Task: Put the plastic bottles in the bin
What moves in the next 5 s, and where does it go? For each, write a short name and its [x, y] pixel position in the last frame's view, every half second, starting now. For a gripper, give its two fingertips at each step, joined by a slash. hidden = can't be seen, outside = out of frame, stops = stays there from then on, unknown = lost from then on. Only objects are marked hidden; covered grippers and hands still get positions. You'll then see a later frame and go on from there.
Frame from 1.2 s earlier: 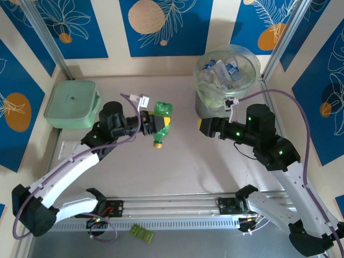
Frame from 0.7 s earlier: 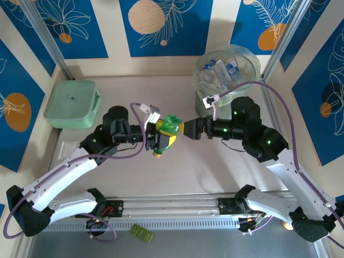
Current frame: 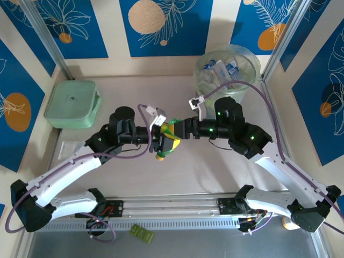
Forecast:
green plastic bottle: [169, 137] [177, 133] [232, 83] [243, 66] [243, 61] [242, 65] [240, 69] [240, 70] hidden hidden [240, 71]
clear bottle with blue label: [233, 71] [233, 71] [233, 71] [233, 71] [233, 73] [232, 73] [230, 74] [230, 74] hidden hidden [225, 77]
robot's left gripper: [176, 132]/[179, 140] [171, 123]/[178, 138] [138, 106]/[155, 121] [145, 115]/[161, 128] [146, 115]/[161, 128] [146, 115]/[162, 128] [147, 115]/[162, 128] [146, 114]/[161, 127] [145, 114]/[161, 126] [144, 114]/[161, 126] [143, 111]/[161, 125]
robot's right gripper: [170, 127]/[177, 125] [180, 121]/[187, 119] [247, 65]/[255, 71] [264, 42]/[276, 49] [243, 48]/[256, 49] [241, 51]/[254, 51] [229, 54]/[248, 54] [245, 55]/[250, 56] [235, 62]/[241, 63] [217, 70]/[224, 71] [218, 63]/[228, 65]

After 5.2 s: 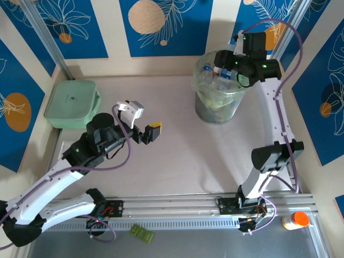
robot's left gripper: [142, 108]/[160, 122] [121, 101]/[144, 110] [126, 111]/[145, 121] [102, 125]/[121, 128] [100, 123]/[118, 123] [104, 121]/[122, 123] stops
robot's right gripper: [219, 59]/[231, 61] [204, 104]/[223, 92] [205, 135]/[221, 126] [220, 126]/[239, 124] [221, 127]/[238, 128] [218, 119]/[235, 119] stops

